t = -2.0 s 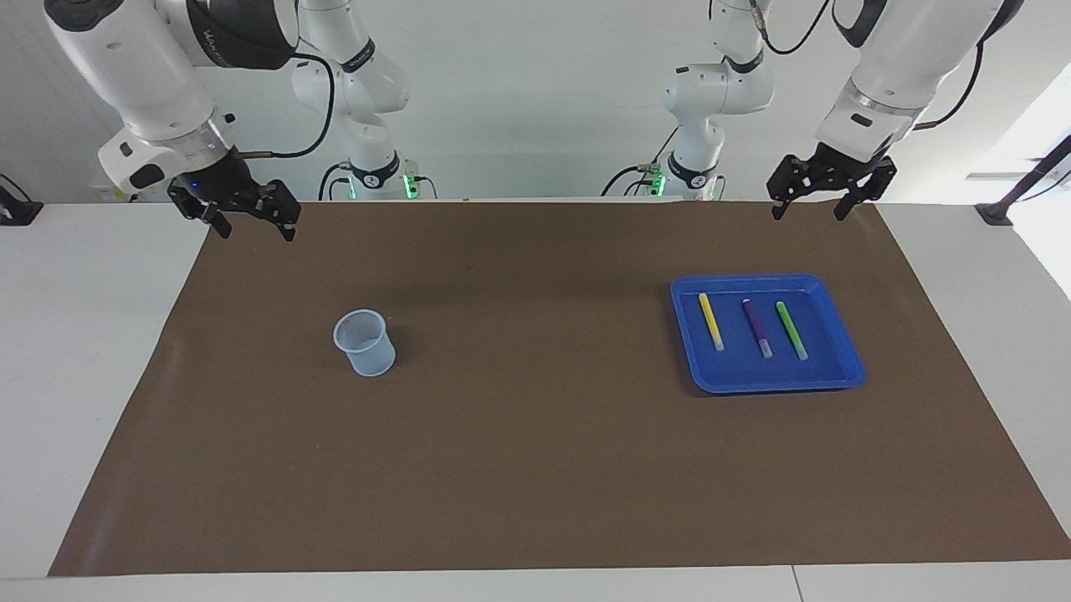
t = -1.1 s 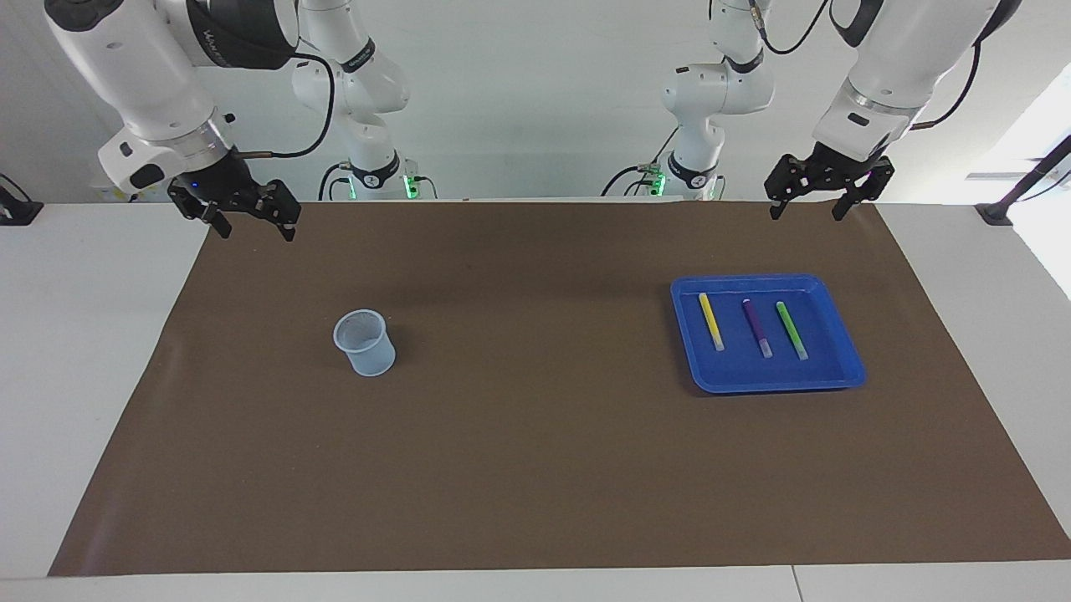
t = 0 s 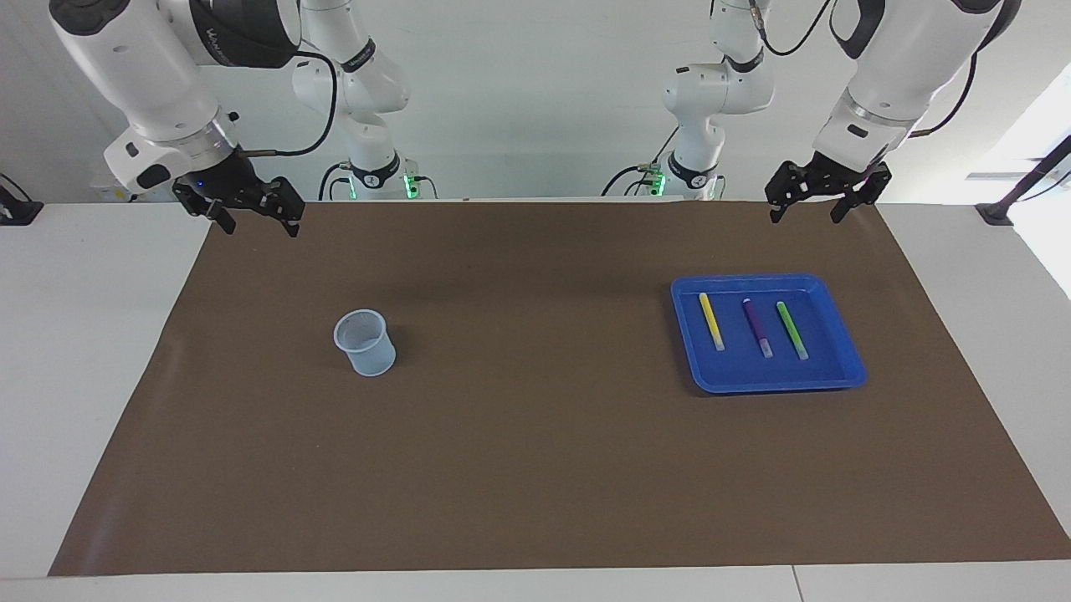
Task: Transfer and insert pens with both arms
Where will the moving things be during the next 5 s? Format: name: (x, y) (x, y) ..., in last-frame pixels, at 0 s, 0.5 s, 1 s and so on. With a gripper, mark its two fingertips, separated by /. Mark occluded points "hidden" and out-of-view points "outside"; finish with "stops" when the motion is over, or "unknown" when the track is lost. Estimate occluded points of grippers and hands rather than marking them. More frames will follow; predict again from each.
green pen: (792, 329) (792, 329) (792, 329) (792, 329) (792, 330) (793, 331) (793, 330) (775, 308) (713, 276) (641, 252) (582, 249)
robot's left gripper: (779, 222)/(835, 220) (793, 268)/(841, 267) (790, 313)/(830, 312) (782, 329)/(815, 328) (781, 334)/(808, 334) (790, 336)/(798, 336) (790, 334)/(798, 335) (787, 316)/(795, 315) (700, 278)/(705, 273) (628, 265)/(629, 257) (585, 259)/(584, 251)
robot's right gripper: (235, 227)/(295, 229) (265, 228)/(323, 224) (326, 239)/(372, 230) (389, 237)/(420, 228) (420, 242)/(450, 234) (429, 238)/(461, 229) (462, 241)/(495, 232) (473, 241)/(504, 233) (500, 237)/(532, 227) (513, 236)/(546, 223) (525, 240)/(558, 225)

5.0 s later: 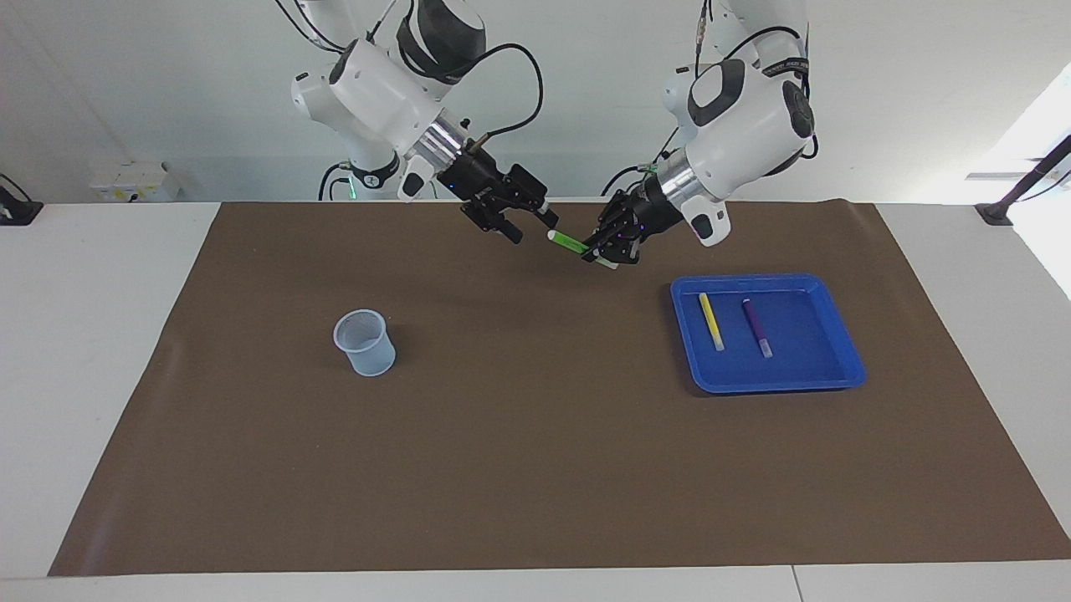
green pen: (582, 249) (579, 249) (577, 249) (577, 250) (577, 250) (577, 249) (577, 249) (572, 251) (551, 254) (481, 262) (347, 286)
robot's left gripper: (585, 259)/(585, 251) (582, 258)/(580, 250) (583, 259)/(581, 251) (583, 261)/(582, 253) (581, 260)/(580, 252) (581, 259)/(579, 251) (580, 259)/(579, 251) (579, 264)/(575, 241) (618, 280)/(607, 238) (674, 292)/(672, 257) (704, 296)/(720, 273)
robot's right gripper: (523, 239)/(557, 225) (534, 242)/(565, 229) (543, 241)/(564, 233) (547, 241)/(564, 233) (550, 243)/(565, 236) (552, 245)/(559, 242) (552, 245)/(558, 242) (551, 245)/(558, 242) (540, 248)/(547, 245) (440, 260)/(449, 256) (329, 279)/(340, 276)

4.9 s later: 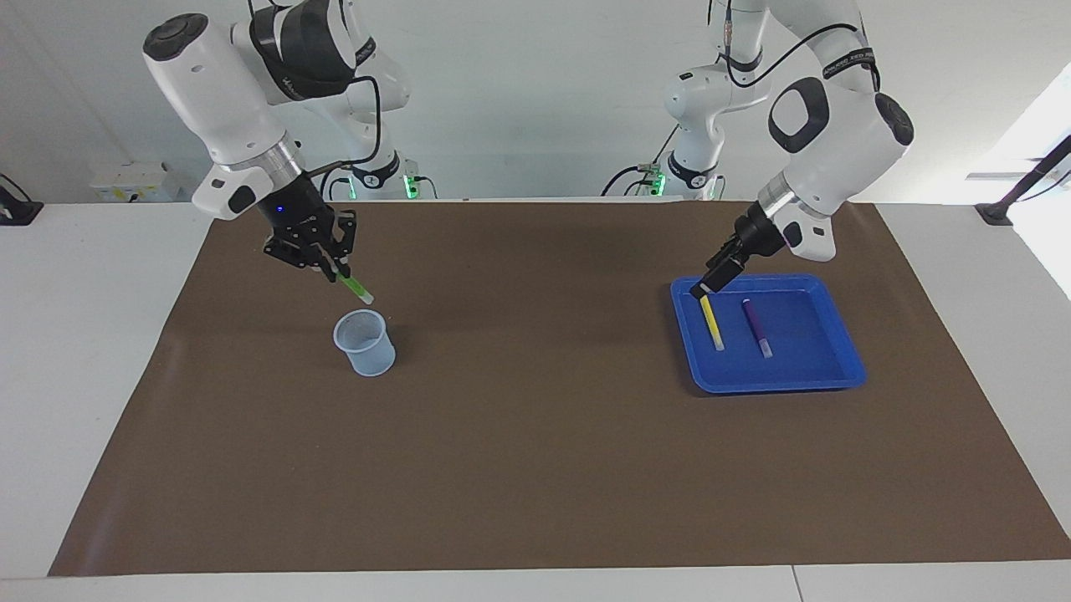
green pen: (348, 281) (345, 309) (356, 332) (363, 352) stops
purple pen: (756, 328) (756, 328) (756, 328) (756, 328) (756, 328) (756, 328) (756, 328) (759, 328) (768, 322) (727, 306) (623, 277)
robot's left gripper: (693, 295)/(706, 269) (728, 309)/(763, 296) (747, 328)/(791, 327) (743, 334)/(787, 337) (745, 333)/(787, 336) (744, 338)/(781, 337) (755, 339)/(766, 339) (757, 339)/(764, 339) (771, 333)/(779, 333) (740, 318)/(746, 316) (630, 292)/(633, 286)
robot's right gripper: (339, 276)/(349, 273) (335, 307)/(345, 304) (341, 321)/(353, 317) (320, 321)/(372, 307) (393, 307)/(438, 297) (453, 287)/(490, 283) (477, 278)/(513, 271) (481, 276)/(516, 270) (490, 277)/(522, 272) (502, 276)/(531, 271) (528, 272)/(556, 265)

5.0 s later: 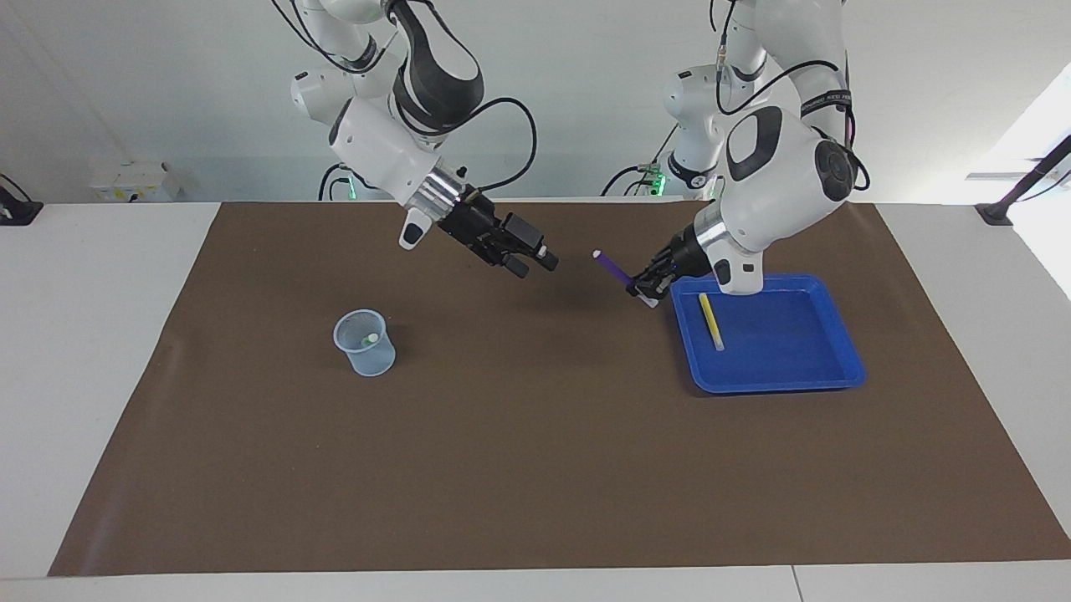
purple pen: (624, 278) (592, 268) (577, 270) (577, 272) (577, 273) (565, 282) (440, 288) (369, 300) (356, 318) (355, 335) (355, 338)
robot's left gripper: (633, 294)/(637, 287) (603, 282)/(604, 275) (587, 283)/(588, 275) (588, 286)/(589, 278) (587, 286)/(588, 279) (587, 292)/(589, 273) (619, 308)/(624, 270) (689, 313)/(715, 293) (704, 314)/(747, 314) (698, 318)/(741, 322) (696, 322)/(738, 327)
robot's right gripper: (527, 272)/(554, 266) (541, 269)/(571, 258) (548, 260)/(578, 246) (552, 262)/(575, 251) (561, 260)/(568, 257) (553, 265)/(561, 262) (432, 277)/(442, 273) (345, 282)/(356, 279) (332, 310)/(343, 307) (340, 321)/(354, 316) (333, 313)/(384, 295)

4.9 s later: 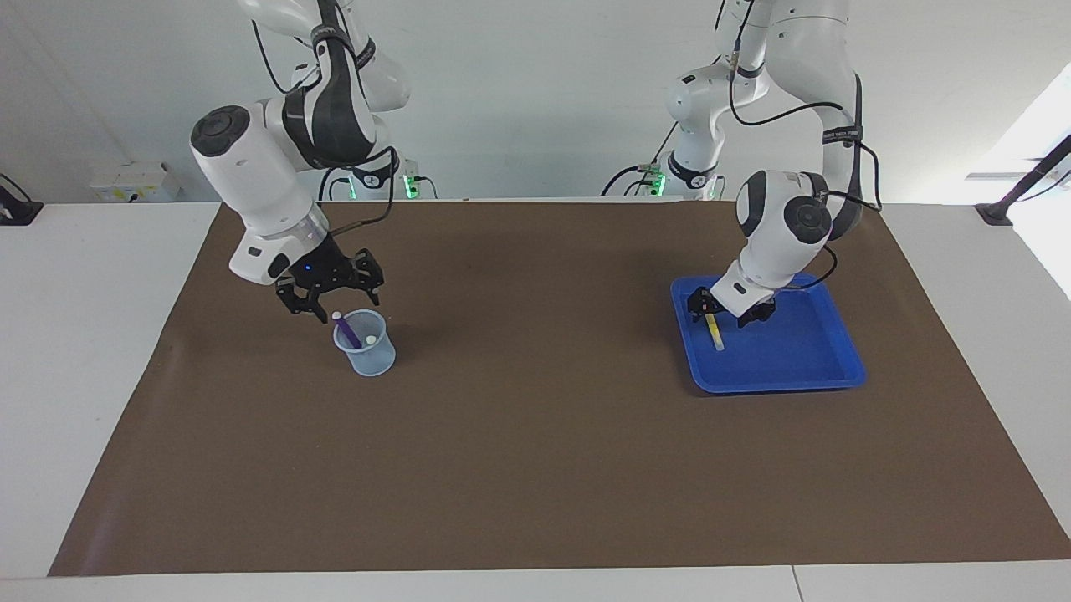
yellow pen: (711, 321) (711, 321) (716, 321) (722, 321) (738, 312) (706, 289) (648, 278) (594, 274) (580, 279) stops
robot's left gripper: (696, 321)/(739, 325) (699, 329)/(736, 333) (710, 333)/(730, 336) (718, 335)/(726, 336) (733, 331)/(742, 331) (720, 306)/(727, 303) (647, 291)/(650, 285) (603, 292)/(604, 284) (591, 295)/(591, 288) stops
robot's right gripper: (328, 317)/(374, 302) (396, 293)/(441, 274) (476, 270)/(516, 257) (498, 265)/(535, 252) (497, 266)/(534, 253) (500, 270)/(537, 257) (533, 270)/(567, 256) (545, 268)/(576, 253) (555, 261)/(583, 246) (548, 267)/(570, 256) (555, 265)/(569, 258)

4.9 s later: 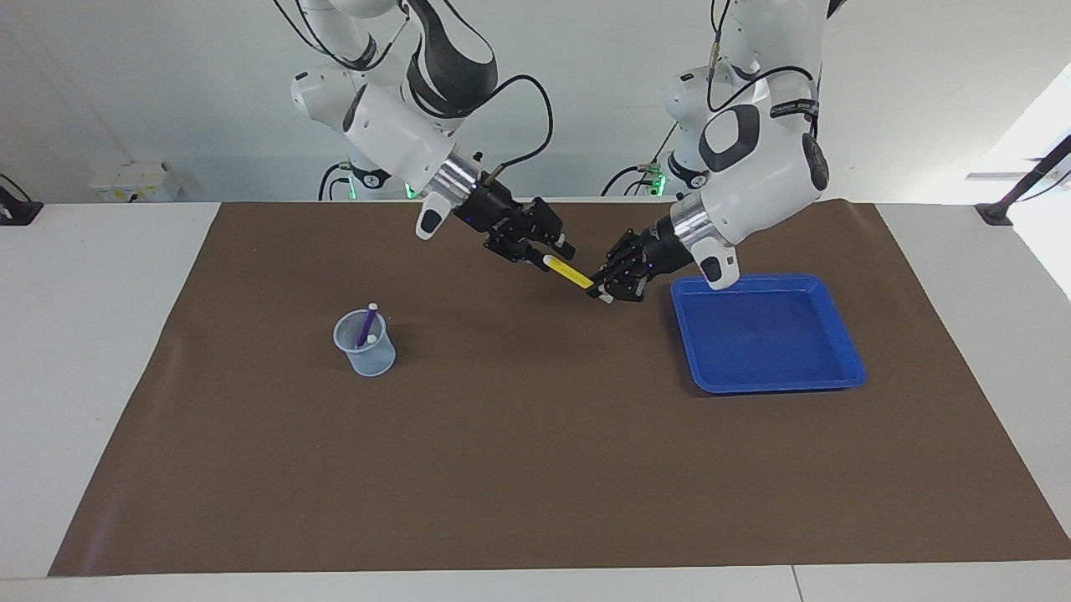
yellow pen: (577, 278) (577, 278) (574, 281) (495, 290) (413, 299) (339, 310) (351, 334) (358, 348) stops
robot's left gripper: (591, 295)/(591, 288) (591, 295)/(591, 288) (591, 298)/(591, 283) (613, 312)/(614, 273) (677, 312)/(700, 286) (724, 295)/(763, 276) (750, 255)/(801, 244) (771, 217)/(829, 214) (765, 214)/(823, 215) (760, 214)/(818, 215) (754, 214)/(812, 215)
robot's right gripper: (552, 266)/(571, 256) (559, 264)/(565, 261) (555, 266)/(561, 262) (462, 261)/(470, 258) (339, 265)/(349, 262) (323, 294)/(333, 291) (321, 305)/(348, 298) (275, 268)/(332, 254) (226, 236)/(289, 226) (210, 231)/(274, 223) (202, 227)/(266, 221)

